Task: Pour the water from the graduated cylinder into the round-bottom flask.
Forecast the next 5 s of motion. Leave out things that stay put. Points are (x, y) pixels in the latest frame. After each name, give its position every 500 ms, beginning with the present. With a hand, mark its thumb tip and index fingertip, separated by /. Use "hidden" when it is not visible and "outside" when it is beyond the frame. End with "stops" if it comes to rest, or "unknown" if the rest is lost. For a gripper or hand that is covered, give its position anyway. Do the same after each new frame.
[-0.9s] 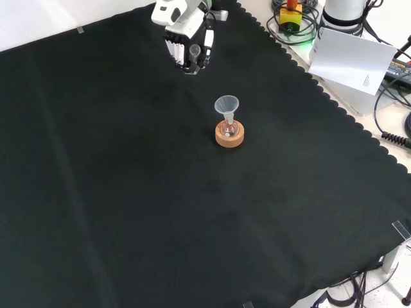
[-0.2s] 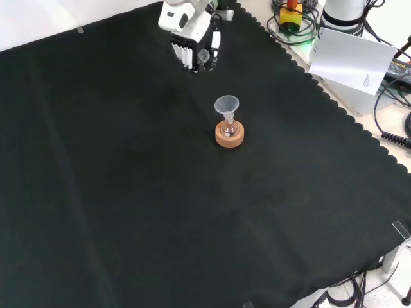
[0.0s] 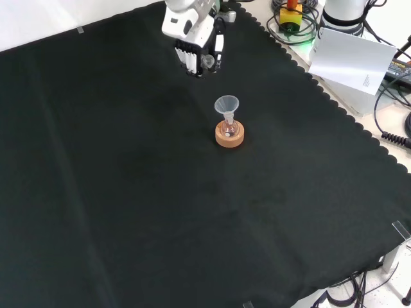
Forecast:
clear graduated cylinder: (204, 60) (213, 71) (217, 75) (217, 77) stops
white five-fingered robot hand: (215, 71)/(200, 74) (225, 75)/(209, 83) (228, 77)/(212, 86) (227, 77)/(211, 86) (227, 76)/(211, 86) (227, 75)/(211, 86) (227, 74)/(211, 85) stops

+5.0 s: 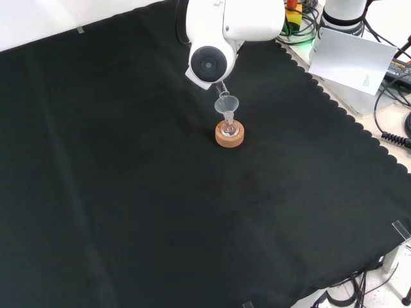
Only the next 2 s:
clear graduated cylinder: (217, 79) (217, 79) (217, 78) (213, 72) (207, 65)
white five-fingered robot hand: (225, 72)/(211, 82) (225, 72)/(211, 82) (226, 71)/(210, 82) (222, 68)/(206, 78) (217, 64)/(200, 73)

